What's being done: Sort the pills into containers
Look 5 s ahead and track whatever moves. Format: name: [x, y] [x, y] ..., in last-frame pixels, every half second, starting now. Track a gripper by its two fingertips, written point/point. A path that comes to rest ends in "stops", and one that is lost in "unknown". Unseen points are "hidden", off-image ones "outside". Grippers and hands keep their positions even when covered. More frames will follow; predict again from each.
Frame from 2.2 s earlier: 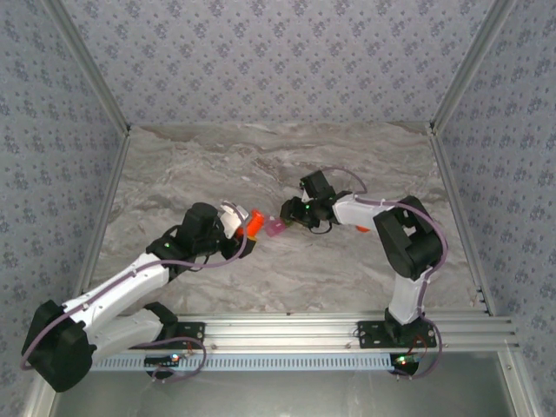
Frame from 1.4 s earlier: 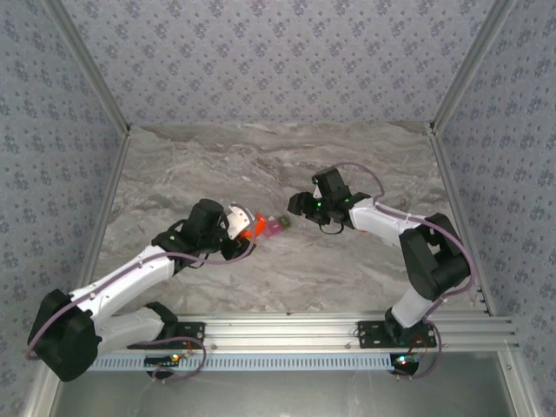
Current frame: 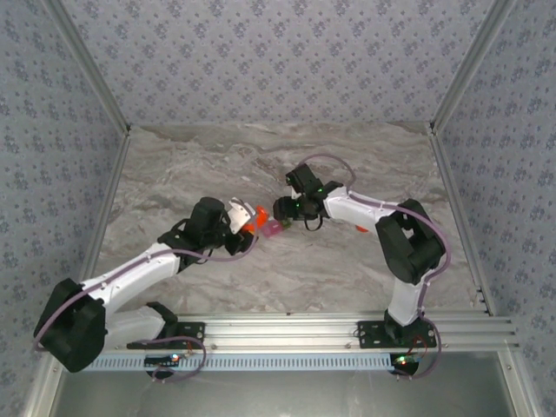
orange pill bottle: [254, 222] [251, 216] [249, 211] [248, 210] [248, 210] [248, 210] [248, 210] [248, 209] [248, 209] [251, 216] [258, 224]
pink and green pill organizer: [276, 226] [276, 226] [276, 226] [281, 227] [287, 228] stops
robot's left gripper: [246, 222]/[256, 234] [242, 214]/[253, 226] [241, 212]/[252, 223] [242, 211]/[253, 222] [242, 211]/[253, 222] [242, 212]/[253, 223] [241, 211]/[253, 222] [241, 211]/[252, 222] [241, 211]/[252, 222] [243, 217]/[254, 228] [253, 226]/[262, 237]
robot's right gripper: [279, 213]/[297, 213] [280, 221]/[300, 218] [281, 221]/[300, 219] [289, 221]/[308, 219] [297, 224]/[317, 224] [290, 230]/[309, 230] [276, 245]/[294, 245] [270, 241]/[287, 242] [267, 238]/[285, 239] [294, 216]/[311, 219] [307, 223]/[324, 225]

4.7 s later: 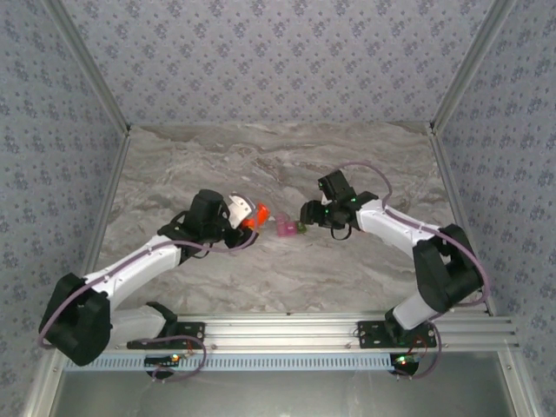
orange pill bottle: [254, 220] [261, 227] [264, 230] [266, 231] stops
robot's left gripper: [247, 220]/[257, 231] [256, 227]/[265, 239] [259, 231]/[267, 242] [261, 233]/[269, 244] [262, 232]/[270, 244] [263, 233]/[271, 244] stops

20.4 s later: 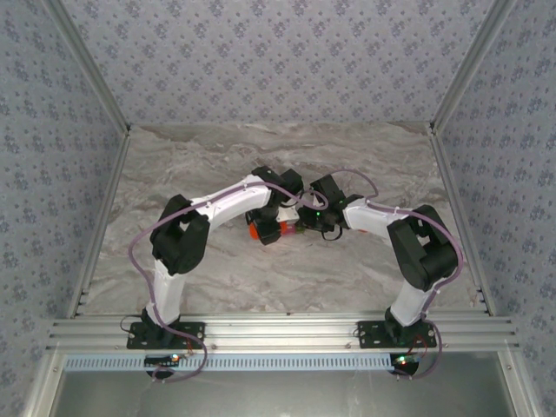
orange pill bottle: [268, 229] [268, 230] [267, 231] [265, 231] [264, 233] [265, 232] [267, 230] [274, 196] [268, 162] stops
robot's left gripper: [259, 226]/[265, 240] [259, 227]/[265, 241] [259, 228]/[265, 241] [257, 227]/[264, 241] [255, 230]/[262, 243] [254, 233]/[262, 245] [260, 225]/[269, 237] [268, 195]/[279, 207] [265, 159]/[279, 172] stops
robot's right gripper: [298, 222]/[308, 224] [298, 222]/[308, 225] [298, 223]/[308, 225] [297, 223]/[307, 225] [296, 223]/[307, 225] [296, 222]/[307, 224] [296, 214]/[310, 217] [325, 200]/[344, 206] [358, 204]/[384, 213] [356, 214]/[379, 220] [355, 224]/[375, 229]

